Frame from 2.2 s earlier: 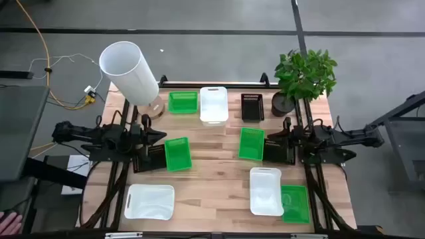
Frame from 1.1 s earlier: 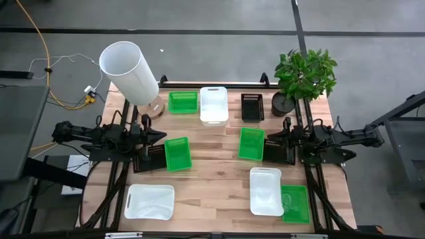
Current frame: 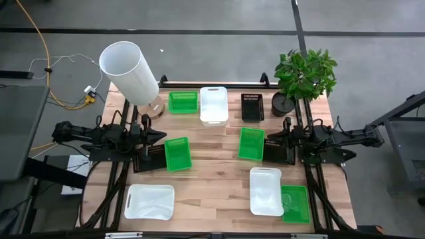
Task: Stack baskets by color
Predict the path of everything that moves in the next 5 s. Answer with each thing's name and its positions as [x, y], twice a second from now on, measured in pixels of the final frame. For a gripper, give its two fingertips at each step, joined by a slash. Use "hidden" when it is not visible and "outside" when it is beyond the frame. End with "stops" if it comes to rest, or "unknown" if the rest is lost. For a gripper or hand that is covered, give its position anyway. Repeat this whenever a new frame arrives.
robot's left gripper: [166, 135]/[166, 135] [166, 135]/[166, 135] [166, 135]/[166, 135] [166, 135]/[166, 135] [166, 135]/[166, 135] [166, 135]/[166, 135] [166, 135]/[166, 135] [164, 131]/[164, 131] [164, 129]/[164, 129] [173, 126]/[173, 126] [173, 125]/[173, 125]
robot's right gripper: [267, 137]/[267, 137] [267, 137]/[267, 137] [267, 137]/[267, 137] [275, 124]/[275, 124] [273, 119]/[273, 119] [247, 129]/[247, 129] [264, 141]/[266, 139] [259, 133]/[268, 133] [257, 135]/[266, 134] [260, 134]/[263, 134] [248, 120]/[248, 120]

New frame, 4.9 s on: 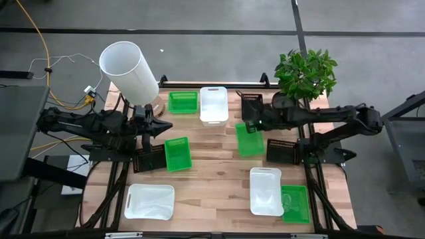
green basket: [250, 139] [258, 163] [287, 198] [296, 206] [294, 204] [291, 202] stops
robot's left gripper: [173, 125]/[173, 125] [173, 125]/[173, 125] [173, 125]/[173, 125] [173, 125]/[173, 125] [173, 125]/[173, 125] [173, 125]/[173, 125] [173, 125]/[173, 125] [173, 125]/[173, 125] [173, 125]/[173, 125] [177, 128]/[178, 131] [174, 133]/[177, 143]
robot's right gripper: [254, 123]/[254, 123] [257, 146]/[257, 146] [301, 184]/[301, 184] [303, 184]/[303, 184] [296, 181]/[296, 181] [294, 184]/[299, 182] [291, 181]/[300, 176] [249, 183]/[252, 178] [225, 147]/[226, 139] [224, 141]/[225, 133] [224, 142]/[226, 134]

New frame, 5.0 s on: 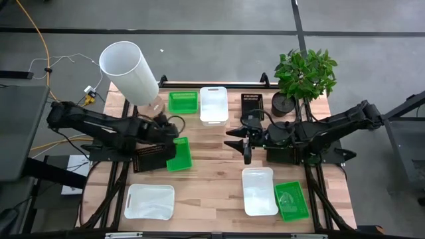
green basket: [178, 154] [179, 154] [181, 153] [193, 148] [206, 144] [210, 143] [216, 142] [244, 144] [280, 176] [295, 196] [292, 197]
robot's left gripper: [174, 133]/[177, 143] [175, 135]/[177, 145] [176, 138]/[177, 138] [189, 125]/[189, 125] [199, 130]/[199, 130] [201, 132]/[201, 132] [201, 131]/[203, 134] [188, 111]/[190, 119] [175, 106]/[176, 114] stops
robot's right gripper: [224, 142]/[226, 134] [225, 141]/[227, 133] [225, 141]/[227, 135] [220, 148]/[224, 143] [217, 143]/[223, 137] [221, 138]/[224, 136] [229, 138]/[229, 138] [261, 139]/[261, 139] [292, 175]/[292, 175] [309, 194]/[309, 194] [304, 196]/[304, 196]

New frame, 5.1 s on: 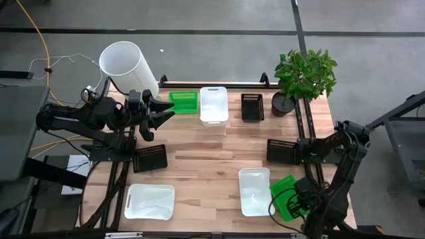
robot's left gripper: [175, 105]/[175, 112] [174, 105]/[175, 112] [174, 105]/[175, 112] [174, 103]/[175, 110] [174, 102]/[175, 109] [177, 115]/[177, 123] [178, 119]/[178, 127] [188, 115]/[191, 122] [185, 109]/[186, 116] [183, 108]/[184, 115] [183, 113]/[183, 113]
robot's right gripper: [303, 196]/[304, 196] [295, 197]/[304, 192] [294, 196]/[295, 196] [298, 197]/[298, 197] [288, 188]/[288, 188] [251, 163]/[251, 163] [234, 139]/[234, 139] stops

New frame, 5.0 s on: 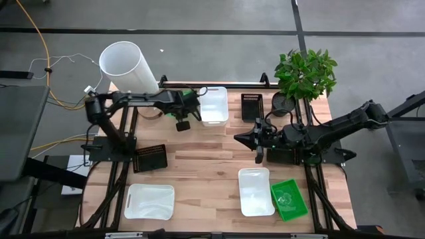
green basket: [181, 103] [187, 114] [198, 131] [210, 148] [216, 156] [222, 153] [239, 151] [265, 162] [287, 184] [296, 197] [289, 197]
robot's left gripper: [183, 113]/[183, 113] [187, 127]/[187, 127] [200, 154]/[200, 154] [207, 162]/[207, 162] [208, 166]/[208, 166] [213, 165]/[211, 168] [222, 150]/[218, 158] [198, 125]/[198, 127] [187, 119]/[187, 119] stops
robot's right gripper: [234, 137]/[234, 137] [233, 131]/[233, 131] [228, 127]/[229, 127] [219, 143]/[224, 139] [218, 149]/[224, 145] [224, 147]/[224, 147] [235, 142]/[235, 142] [272, 152]/[272, 152] [292, 176]/[292, 176] [301, 188]/[301, 188] [295, 187]/[295, 187]

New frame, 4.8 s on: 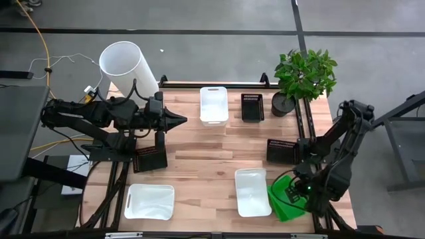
black basket: [150, 159] [150, 159] [150, 159] [150, 159] [150, 159] [150, 159] [150, 159] [150, 159] [150, 159] [159, 154] [174, 146]
robot's left gripper: [187, 119]/[187, 119] [187, 119]/[187, 119] [187, 117]/[187, 117] [187, 129]/[187, 129] [188, 136]/[188, 136] [193, 145]/[193, 145] [183, 150]/[183, 151] [162, 149]/[165, 154] [153, 169]/[154, 176] [156, 165]/[157, 173] [159, 167]/[160, 168]
robot's right gripper: [296, 187]/[296, 187] [291, 187]/[296, 186] [283, 180]/[289, 176] [242, 165]/[245, 157] [234, 144]/[237, 136] [242, 155]/[246, 149] [241, 156]/[244, 150] [241, 156]/[245, 150] [241, 153]/[245, 148] stops

